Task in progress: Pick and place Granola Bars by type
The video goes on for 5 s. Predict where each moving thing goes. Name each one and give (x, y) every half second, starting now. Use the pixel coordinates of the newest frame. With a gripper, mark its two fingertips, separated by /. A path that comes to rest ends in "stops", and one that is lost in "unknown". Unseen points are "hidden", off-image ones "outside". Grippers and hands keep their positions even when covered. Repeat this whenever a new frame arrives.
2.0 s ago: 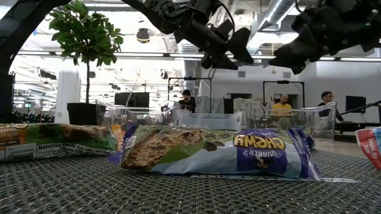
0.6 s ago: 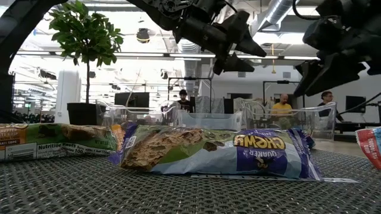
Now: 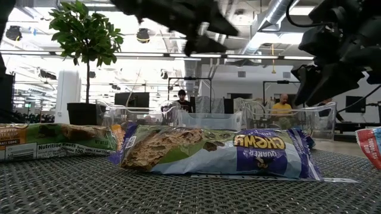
robot's left gripper: (225, 49)/(236, 35) (192, 61)/(200, 48) (164, 73)/(164, 62) (128, 70)/(122, 60) (120, 80)/(113, 72) (109, 84)/(101, 76) (107, 78)/(99, 67) stops
robot's right gripper: (307, 105)/(296, 104) (312, 112)/(297, 110) (297, 106)/(284, 105) (286, 103)/(276, 102) (283, 104)/(274, 102) (282, 104)/(273, 103) (297, 110)/(285, 107) (317, 111)/(301, 110) (317, 111)/(301, 110) (321, 125)/(304, 123) (304, 133)/(289, 128)

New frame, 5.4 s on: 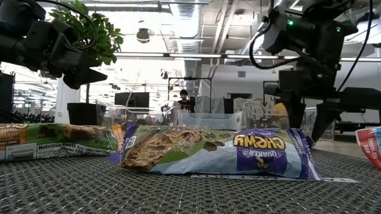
blue Chewy granola bar: (295, 140) (293, 140) (292, 118) (277, 81) (274, 84) (270, 87) (267, 90) (271, 108) (275, 121) (275, 124) (274, 132)
robot's right gripper: (311, 141)/(295, 137) (304, 144)/(297, 142) (298, 123)/(295, 123) (282, 87)/(280, 87) (271, 64)/(271, 63) (262, 76)/(262, 76) (270, 94)/(270, 94) (272, 109)/(273, 108) (277, 117)/(277, 117) stops

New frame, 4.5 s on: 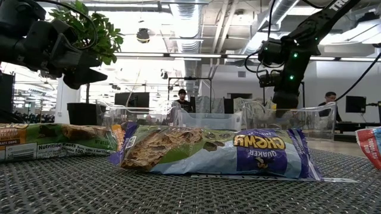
blue Chewy granola bar: (275, 124) (274, 132) stops
robot's right gripper: (277, 118)/(277, 116) (276, 118)/(277, 115) (266, 97)/(267, 95) (256, 71)/(256, 72) (255, 55)/(255, 59) (261, 36)/(258, 44) (315, 22)/(304, 35) outside/(366, 26) outside/(345, 12) (307, 6)/(291, 21) (263, 47)/(253, 54)

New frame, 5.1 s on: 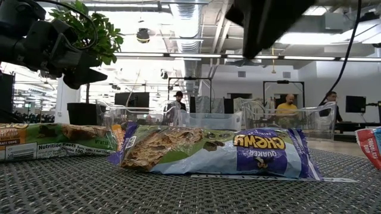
purple Chewy granola bar: (215, 152) (215, 152) (214, 152) (211, 151) (207, 149) (198, 133) (166, 31) (167, 23) (192, 35) (228, 46) (264, 56)
robot's right gripper: (264, 53)/(251, 60) (271, 78)/(245, 87) (277, 144)/(246, 142) (268, 164)/(244, 158) (257, 161)/(247, 158) (241, 138)/(235, 139) (183, 27)/(182, 34) (179, 30)/(179, 33) (198, 50)/(197, 51) (247, 61)/(246, 61) (276, 58)/(275, 58)

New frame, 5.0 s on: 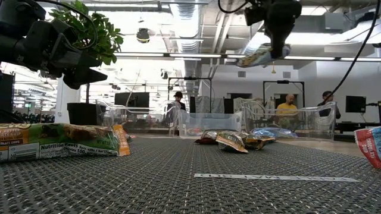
purple Chewy granola bar: (264, 56) (274, 62) (276, 86) (276, 104) (275, 119) (274, 124) (276, 128) (276, 131) stops
robot's right gripper: (276, 58)/(275, 58) (284, 64)/(284, 63) (286, 87)/(285, 86) (284, 105)/(284, 103) (282, 116)/(281, 115) (283, 118)/(282, 116) (283, 119)/(282, 116) (278, 108)/(277, 105) (269, 84)/(270, 82) (270, 71)/(271, 75) (278, 65)/(276, 71)

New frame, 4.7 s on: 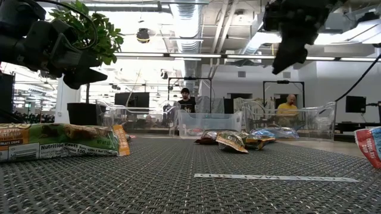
red and blue chocolate chip granola bar: (372, 147) (372, 147) (372, 147) (372, 147) (372, 147) (372, 147) (370, 146) (370, 145) (371, 144) (340, 125) (263, 79)
robot's right gripper: (274, 67)/(274, 72) (273, 66)/(270, 73) (309, 69)/(300, 80) outside/(379, 82) outside outside outside outside outside outside (267, 70)/(267, 70)

